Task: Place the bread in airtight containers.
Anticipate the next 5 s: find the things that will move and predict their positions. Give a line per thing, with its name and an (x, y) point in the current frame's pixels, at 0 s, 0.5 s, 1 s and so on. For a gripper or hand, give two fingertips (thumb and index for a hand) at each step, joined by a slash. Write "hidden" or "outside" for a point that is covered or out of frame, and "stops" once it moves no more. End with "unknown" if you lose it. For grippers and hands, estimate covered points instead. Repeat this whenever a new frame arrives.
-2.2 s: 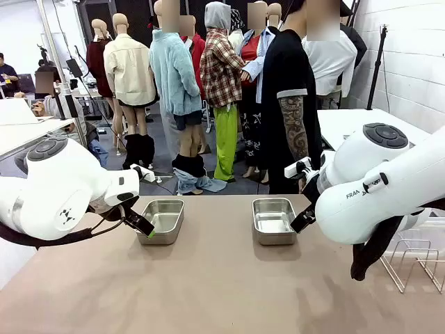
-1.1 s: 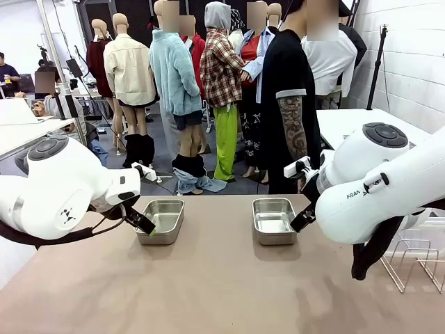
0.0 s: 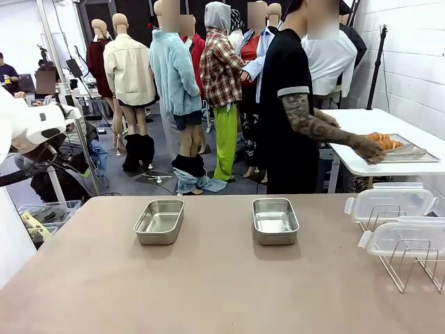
metal baking tray: (390, 148) (389, 148) (375, 142) (340, 137) (296, 138) (247, 149) (223, 157) (216, 160) (212, 162) stops
croissant: (388, 145) (387, 145) (372, 138) (337, 133) (291, 134) (243, 146) (220, 154) (213, 158) stops
croissant: (377, 138) (376, 138) (367, 132) (344, 128) (313, 130) (271, 143) (250, 153) (243, 156) stops
metal tongs: (402, 152) (401, 152) (380, 144) (327, 137) (263, 137) (210, 145) (190, 150) (183, 153) (180, 155) stops
hand on the left: (385, 153)/(381, 161) (400, 154)/(396, 163) (376, 146)/(372, 156) (319, 135)/(314, 148) (254, 130)/(246, 145) (206, 139)/(194, 152) (184, 145)/(173, 156) (177, 147)/(166, 159) (173, 149)/(162, 160) stops
hand on the right: (339, 125)/(341, 130) (370, 122)/(366, 131) (365, 116)/(362, 126) (352, 110)/(352, 123) (332, 111)/(334, 126) (297, 134)/(301, 144) (276, 146)/(280, 157) (268, 148)/(272, 159) stops
robot's left gripper: (85, 175)/(59, 166) (85, 176)/(59, 169) (85, 175)/(59, 168) (85, 175)/(59, 168) (85, 175)/(59, 168) (85, 175)/(59, 168) (85, 175)/(59, 168) (85, 175)/(59, 168) (85, 175)/(59, 168) (85, 175)/(59, 168) (100, 169)/(73, 162)

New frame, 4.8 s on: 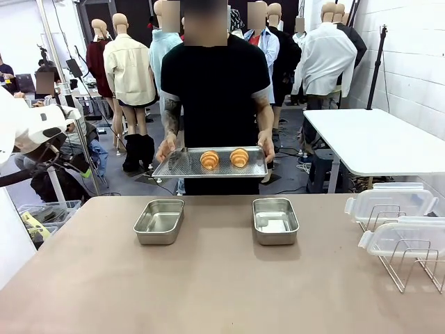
metal baking tray: (211, 162) (214, 161) stops
croissant: (209, 160) (212, 158) (215, 156) stops
metal tongs: (179, 156) (182, 154) (186, 152) stops
hand on the left: (173, 150)/(161, 161) (177, 148)/(165, 159) (180, 146)/(169, 157) stops
robot's left gripper: (86, 175)/(61, 167) (122, 159)/(93, 154) (124, 178)/(94, 178) (127, 177)/(98, 177) (139, 200)/(112, 199) (143, 209)/(117, 208) (144, 212)/(118, 213) (145, 218)/(120, 218) (150, 224)/(126, 223) (150, 226)/(132, 225) (144, 228)/(138, 227)
robot's right gripper: outside (442, 134)/(409, 140) (365, 161)/(336, 162) (372, 149)/(343, 151) (320, 176)/(296, 179) (307, 191)/(284, 192) (311, 200)/(287, 202) (308, 206)/(284, 209) (305, 215)/(280, 216) (299, 217)/(282, 217) (291, 217)/(286, 217)

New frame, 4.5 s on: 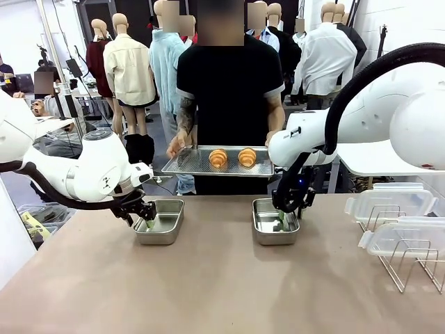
steel container: (159, 222) (158, 222) (157, 223) (157, 223) (157, 223) (157, 217) (156, 206) (156, 196) stops
steel container: (275, 221) (277, 222) (278, 222) (278, 222) (278, 222) (278, 217) (279, 208) (279, 199) stops
metal tongs: (187, 153) (186, 153) (185, 152) (184, 153) (183, 153) (183, 153) (184, 152) (184, 152) (186, 148) (189, 143) (198, 142)
hand on the left: (183, 146)/(172, 157) (182, 146)/(171, 157) (181, 146)/(170, 157) (180, 146)/(169, 157) (180, 146)/(168, 157) (180, 146)/(168, 157) (181, 146)/(169, 156) (183, 145)/(169, 155) (187, 142)/(173, 150) (193, 139)/(179, 144) (202, 135)/(188, 140)
robot's left gripper: (150, 226)/(132, 225) (144, 228)/(138, 227) (142, 226)/(141, 226) (142, 226)/(141, 226) (142, 226)/(141, 226) (147, 223)/(147, 223) (143, 200)/(142, 200) stops
robot's right gripper: (299, 217)/(282, 217) (291, 217)/(286, 217) (290, 216)/(289, 216) (290, 217)/(289, 217) (290, 216)/(289, 217) (286, 213)/(286, 213) (293, 195)/(292, 195) stops

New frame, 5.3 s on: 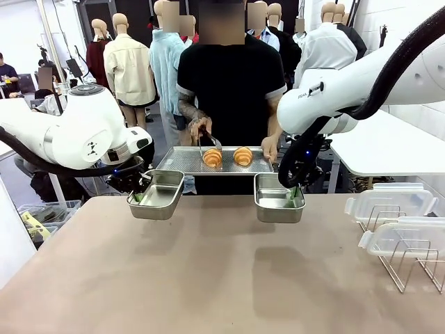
metal baking tray: (216, 161) (216, 164) (222, 163) (228, 162) (229, 163) (229, 163) (229, 163) (224, 159) (218, 159) stops
croissant: (212, 158) (213, 161) (210, 142) (257, 173) (275, 192) (276, 194) (269, 196) stops
croissant: (243, 157) (243, 159) (248, 158) (252, 156) (254, 155) (254, 155) (254, 157) (251, 153) (244, 154) stops
metal tongs: (209, 145) (210, 148) (204, 129) (243, 153) (258, 166) (254, 159) (222, 126) (186, 134) (187, 141) (188, 147) (189, 149)
hand on the left: (210, 132)/(196, 138) (211, 136)/(199, 141) (203, 119)/(193, 127) (237, 139)/(224, 146) (249, 147)/(239, 157) (243, 137)/(236, 147) (213, 111)/(202, 120) (186, 128)/(174, 140) (185, 138)/(175, 148) (185, 143)/(176, 152) (187, 143)/(176, 150)
hand on the right: (266, 154)/(272, 164) (266, 157)/(272, 165) (271, 154)/(277, 164) (275, 153)/(280, 161) (276, 152)/(281, 159) (277, 153)/(282, 159) (277, 153)/(282, 159) (275, 151)/(280, 158) (268, 151)/(273, 159) (263, 151)/(268, 159) (264, 150)/(270, 158)

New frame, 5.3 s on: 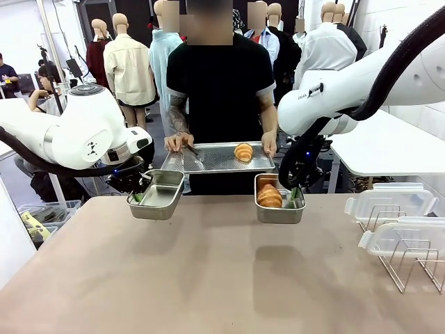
steel container: (280, 198) (277, 216) (274, 228) stops
metal baking tray: (218, 157) (220, 157) (220, 157) (218, 157) (217, 158) (216, 158) (217, 158) (218, 159) (217, 159) (215, 160) (210, 162)
croissant: (270, 197) (268, 216) (265, 227) stops
metal tongs: (189, 150) (192, 150) (193, 150) (191, 150) (190, 151) (189, 151) (190, 151) (190, 151) (192, 148) (201, 142) (226, 138)
hand on the left: (191, 144)/(178, 150) (195, 145)/(182, 150) (197, 145)/(183, 150) (196, 145)/(182, 150) (195, 146)/(180, 150) (195, 146)/(180, 150) (195, 147)/(180, 151) (196, 147)/(181, 151) (197, 143)/(183, 147) (202, 135)/(190, 140) (223, 127)/(212, 134)
robot's right gripper: (295, 197)/(295, 197) (293, 214)/(292, 214) (289, 223)/(288, 223) (291, 226)/(287, 226) (299, 219)/(282, 219) (318, 197)/(289, 201) (348, 172)/(319, 183) (360, 167)/(330, 177) stops

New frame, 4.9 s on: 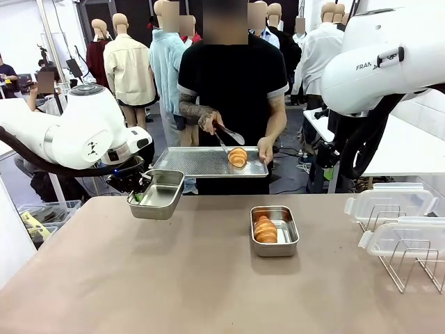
steel container: (156, 194) (156, 194) (156, 194) (156, 194) (156, 194) (156, 194) (156, 194) (156, 194) (156, 194) (156, 194) (148, 201)
metal baking tray: (211, 162) (209, 163) (219, 159) (222, 159) (222, 160) (223, 160) (217, 158) (212, 156) (209, 157) stops
croissant: (237, 157) (236, 157) (175, 145) (165, 187) (160, 193) (158, 196) (158, 196) (158, 196) (158, 196) (158, 196) (149, 203)
metal tongs: (225, 136) (227, 143) (175, 130) (165, 164) (161, 151) (172, 145) (182, 150) (181, 150) stops
hand on the left: (222, 126)/(212, 133) (223, 129)/(213, 137) (182, 120)/(168, 124) (173, 145)/(157, 148) (169, 135)/(152, 138) (177, 133)/(162, 140) (188, 144)/(174, 149) (180, 142)/(166, 152) (177, 143)/(162, 153) stops
hand on the right: (262, 156)/(267, 164) (259, 157)/(264, 164) (270, 154)/(275, 162) (271, 152)/(276, 161) (271, 153)/(276, 162) (271, 152)/(276, 160) (268, 150)/(273, 157) (264, 150)/(269, 157) (262, 152)/(267, 160) stops
robot's left gripper: (139, 199)/(139, 199) (139, 199)/(139, 199) (139, 199)/(139, 199) (139, 199)/(139, 199) (139, 199)/(139, 199) (139, 199)/(139, 199) (139, 199)/(139, 199) (139, 199)/(139, 199) (139, 199)/(139, 199) (139, 199)/(139, 199) (131, 206)/(130, 206)

